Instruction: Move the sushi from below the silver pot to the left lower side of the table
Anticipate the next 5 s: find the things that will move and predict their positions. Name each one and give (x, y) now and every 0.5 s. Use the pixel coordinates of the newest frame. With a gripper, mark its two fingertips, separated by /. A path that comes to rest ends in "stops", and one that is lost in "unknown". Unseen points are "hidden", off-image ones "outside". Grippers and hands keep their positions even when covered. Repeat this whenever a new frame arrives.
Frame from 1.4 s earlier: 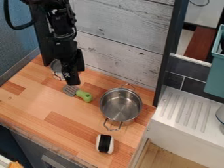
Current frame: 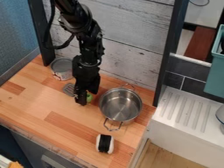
green-handled spatula: (78, 93) (78, 94) (79, 94) (79, 95) (105, 106) (131, 122) (139, 138) (131, 143) (124, 147) (112, 144) (95, 137)
black and white sushi: (105, 144) (105, 144) (105, 144) (105, 144) (105, 144) (105, 144) (105, 144) (100, 142) (95, 141) (84, 138) (67, 134)
black robot gripper: (82, 105)/(92, 93) (84, 104)/(94, 93) (87, 103)/(95, 93) (90, 103)/(97, 93) (115, 114)/(122, 105) (143, 132)/(151, 122) (152, 149)/(160, 139) (144, 154)/(152, 144) (136, 159)/(144, 148) (124, 154)/(131, 144) (107, 145)/(113, 136)

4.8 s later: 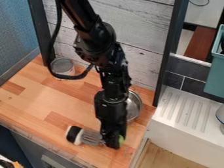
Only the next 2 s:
green-handled spatula: (103, 139) (84, 134) (66, 128) (50, 118) (43, 112)
black and white sushi: (75, 135) (56, 133) (39, 128) (25, 121) (19, 117)
black robot gripper: (115, 148)/(121, 139) (96, 141)/(102, 132) (78, 133)/(83, 123) (63, 121)/(67, 112) (56, 115)/(60, 106)

